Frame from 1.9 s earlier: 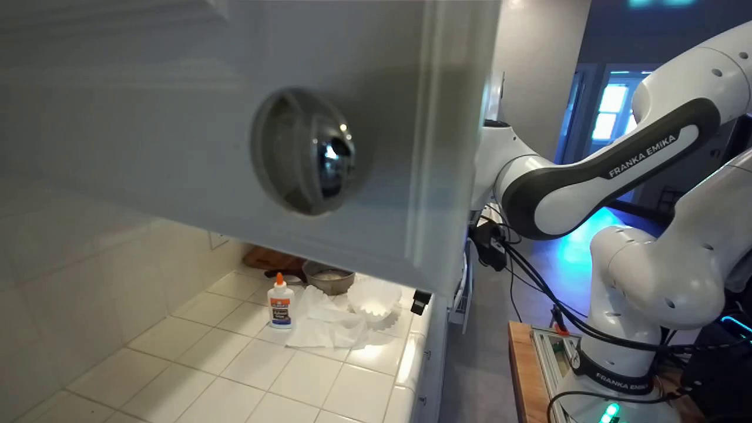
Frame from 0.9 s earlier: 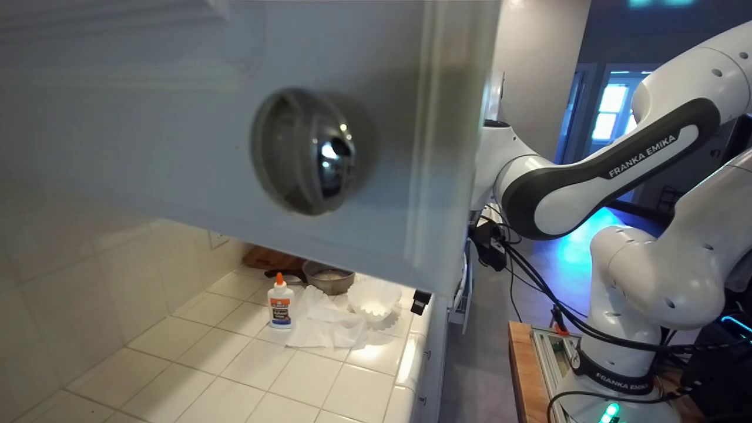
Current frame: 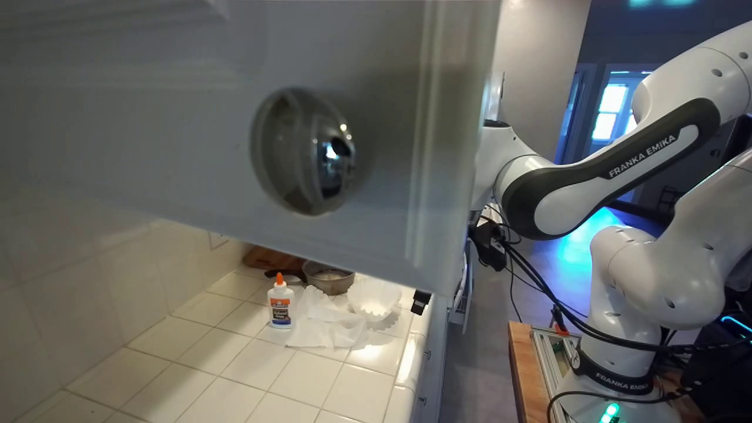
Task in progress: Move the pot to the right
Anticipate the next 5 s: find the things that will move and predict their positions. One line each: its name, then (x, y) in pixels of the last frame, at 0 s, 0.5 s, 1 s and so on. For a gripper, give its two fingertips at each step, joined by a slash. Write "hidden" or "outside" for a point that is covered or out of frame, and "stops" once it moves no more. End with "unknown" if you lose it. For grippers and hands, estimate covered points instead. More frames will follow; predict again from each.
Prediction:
gripper: (425, 286)/(415, 310) (424, 285)/(415, 309) (401, 270)/(392, 289) (381, 256)/(375, 274) (365, 244)/(359, 260) (359, 251)/(351, 267) (350, 254)/(343, 271) (341, 263)/(337, 281) (335, 272)/(334, 289) (335, 283)/(335, 289) (337, 282)/(337, 284)

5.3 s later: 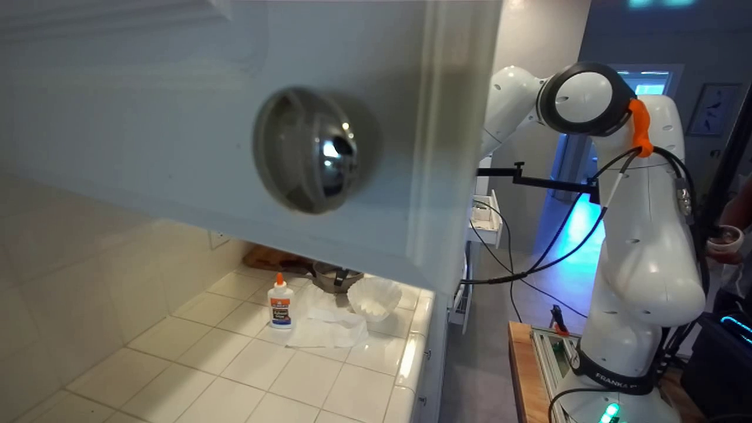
small metal pot: (334, 275) (341, 279) (350, 282) (364, 282) (379, 279) (393, 278) (395, 277) (392, 279) stops
gripper: (338, 283)/(338, 284) (343, 287)/(342, 288) (354, 291)/(354, 293) (364, 288)/(363, 289) (375, 281)/(374, 283) (387, 272)/(386, 273) (390, 271)/(388, 272) (384, 277)/(383, 278) (382, 281)/(378, 287) (384, 272)/(374, 286) (383, 272)/(371, 287)

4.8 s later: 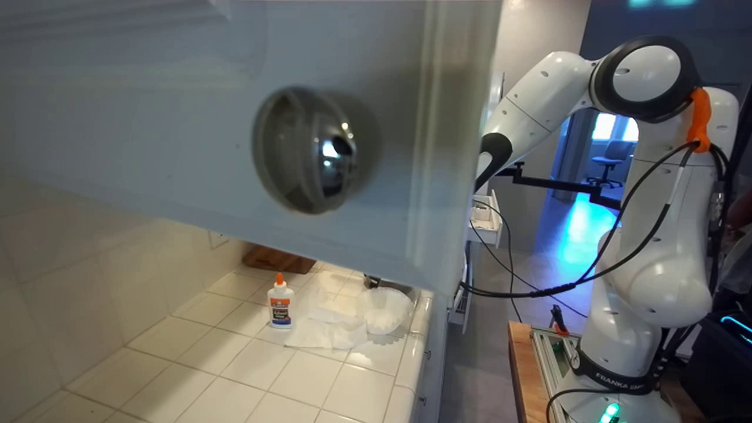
gripper: (384, 271)/(373, 287) (380, 273)/(366, 286) (382, 280)/(368, 293) (379, 289)/(371, 295) (376, 289)/(375, 290) (382, 275)/(380, 276) (392, 266)/(390, 267) (394, 257)/(393, 258) (394, 254)/(393, 255) stops

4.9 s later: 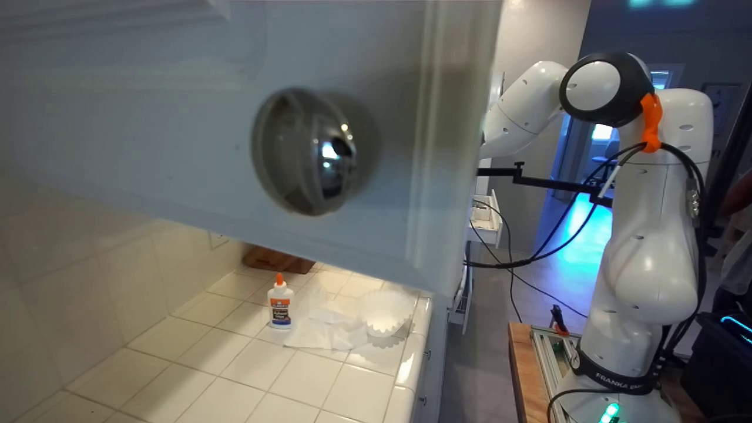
gripper: (393, 249)/(392, 250) (393, 250)/(392, 251) (392, 246)/(391, 247) (398, 247)/(397, 248) (403, 246)/(402, 247) (403, 242)/(401, 244) (405, 236)/(395, 242) (400, 231)/(385, 239) (390, 233)/(376, 243) (388, 253)/(375, 264) (406, 264)/(392, 278)

